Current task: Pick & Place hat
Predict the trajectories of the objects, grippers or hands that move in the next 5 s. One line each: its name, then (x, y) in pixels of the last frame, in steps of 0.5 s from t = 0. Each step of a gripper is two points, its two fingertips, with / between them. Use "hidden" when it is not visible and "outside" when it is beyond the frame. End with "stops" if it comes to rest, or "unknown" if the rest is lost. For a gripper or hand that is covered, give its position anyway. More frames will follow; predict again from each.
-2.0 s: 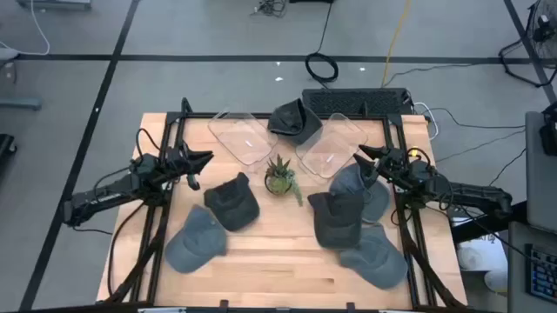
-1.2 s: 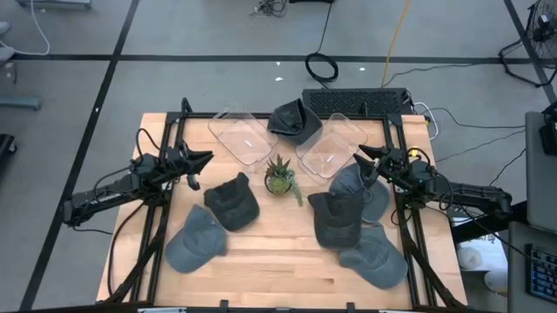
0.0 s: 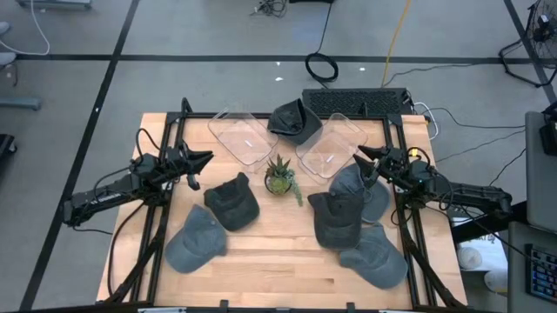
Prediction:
robot's right gripper: (352, 157)/(356, 150) (351, 160)/(358, 148) (352, 144)/(361, 130) (350, 132)/(360, 118) (351, 124)/(365, 108) (336, 149)/(351, 130) (328, 178)/(342, 156) (321, 230)/(330, 205) (316, 245)/(322, 220) (334, 241)/(339, 220) (348, 254)/(346, 233)

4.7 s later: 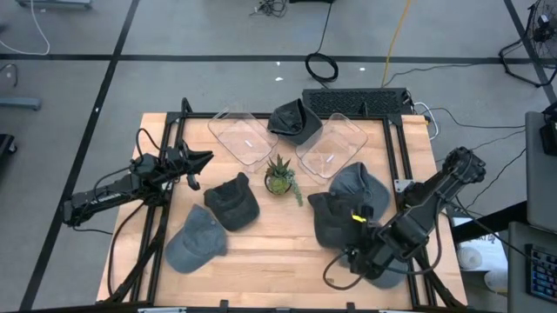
black baseball cap: (337, 219) (337, 219) (337, 219) (337, 219) (337, 219) (336, 217) (337, 214) (341, 206) (335, 198) (314, 189) (291, 172)
robot's right gripper: (342, 249)/(344, 227) (344, 254)/(343, 233) (333, 258)/(332, 238) (329, 261)/(328, 244) (333, 246)/(330, 233) (329, 239)/(328, 235) (329, 233)/(329, 233) (333, 221)/(333, 221) (334, 206)/(334, 206) (318, 191)/(318, 191) (300, 169)/(300, 169)

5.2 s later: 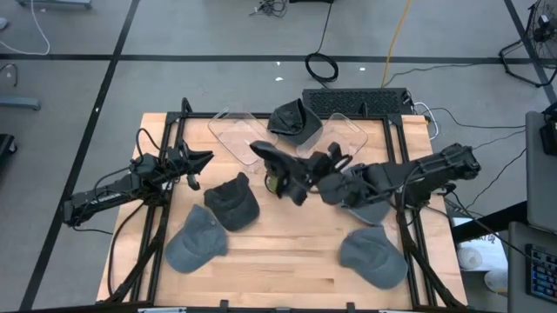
black baseball cap: (280, 163) (270, 143) (261, 125) (258, 116) (255, 107) (255, 96) (261, 79) (264, 70) (262, 75) (257, 85) (252, 95)
robot's left gripper: (213, 152)/(214, 156) (213, 153)/(214, 156) (213, 154)/(212, 156) (209, 150)/(208, 151) (205, 149)/(202, 150) (199, 134)/(192, 137) (212, 106)/(207, 112) (248, 103)/(243, 110) (264, 101)/(259, 110) (264, 100)/(260, 106) (261, 105)/(261, 106)
robot's right gripper: (292, 157)/(292, 157) (284, 129)/(284, 129) (279, 111)/(279, 111) (280, 107)/(280, 107) (278, 101)/(278, 101) (281, 93)/(281, 93) (297, 80)/(297, 80) (302, 76)/(302, 76) (302, 76)/(302, 76) (297, 80)/(297, 80) (294, 89)/(295, 86)

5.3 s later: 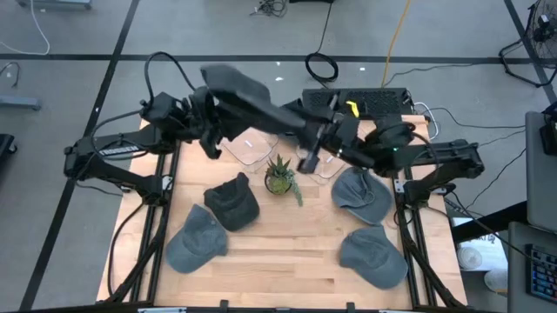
black baseball cap: (249, 100) (243, 129) (237, 157) (238, 168) (241, 170) (255, 156) (277, 133) (291, 116) (287, 114) (279, 117) (280, 117)
robot's left gripper: (259, 119)/(259, 120) (239, 119)/(239, 120) (240, 137)/(240, 138) (245, 133)/(246, 134) (247, 138)/(247, 139) (248, 136)/(248, 138) (248, 120)/(248, 128) (250, 127)/(250, 135) (249, 127)/(245, 137) (249, 130)/(246, 137) (249, 133)/(249, 134)
robot's right gripper: (284, 116)/(289, 107) (308, 139)/(309, 128) (296, 134)/(295, 130) (284, 149)/(279, 148) (281, 153)/(278, 154) (279, 154)/(279, 154) (312, 134)/(312, 134) (334, 114)/(334, 114) (322, 121)/(322, 121) (315, 121)/(315, 121) (314, 120)/(314, 119)

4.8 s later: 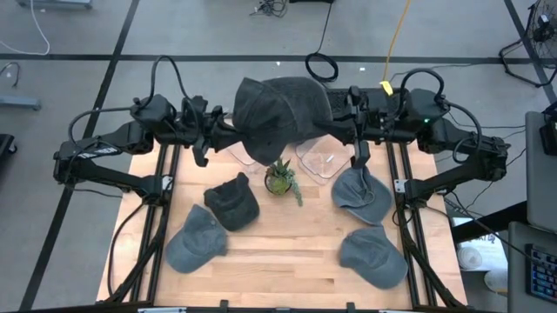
black baseball cap: (279, 116) (281, 118) (248, 116) (252, 142) (243, 125) (237, 120) (232, 118) (230, 121) (229, 121) (234, 124) (238, 128)
robot's left gripper: (248, 134)/(248, 135) (246, 117)/(246, 118) (241, 104)/(240, 105) (237, 124)/(237, 124) (237, 115)/(237, 115) (226, 107)/(226, 108) (224, 103)/(224, 104) (227, 105)/(228, 106) (219, 101)/(220, 101) (223, 103)/(229, 105) (241, 97)/(246, 104)
robot's right gripper: (314, 120)/(314, 120) (316, 127)/(316, 122) (319, 140)/(322, 129) (314, 143)/(317, 132) (311, 146)/(314, 134) (311, 145)/(314, 133) (310, 143)/(313, 132) stops

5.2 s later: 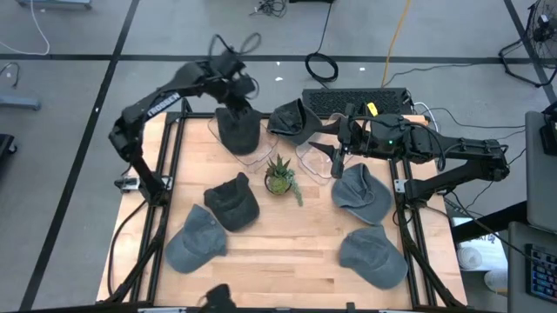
black baseball cap: (238, 130) (238, 130) (238, 130) (231, 131) stops
clear plastic container: (243, 139) (243, 139) (243, 139) (237, 138) (231, 139) stops
robot's left gripper: (252, 109)/(255, 116) (258, 126)/(260, 130) (254, 124)/(255, 125) (238, 123)/(238, 123) (242, 122)/(242, 122) (252, 114)/(252, 114) (260, 111)/(260, 111) (263, 123)/(263, 123) stops
robot's right gripper: (309, 141)/(312, 130) (309, 141)/(312, 130) (309, 141)/(312, 130) (308, 141)/(312, 129) (308, 140)/(311, 128) (308, 140)/(311, 128) (308, 140)/(311, 128) (312, 116)/(320, 102) (313, 87)/(323, 75) (315, 87)/(326, 79) (308, 97)/(319, 91)

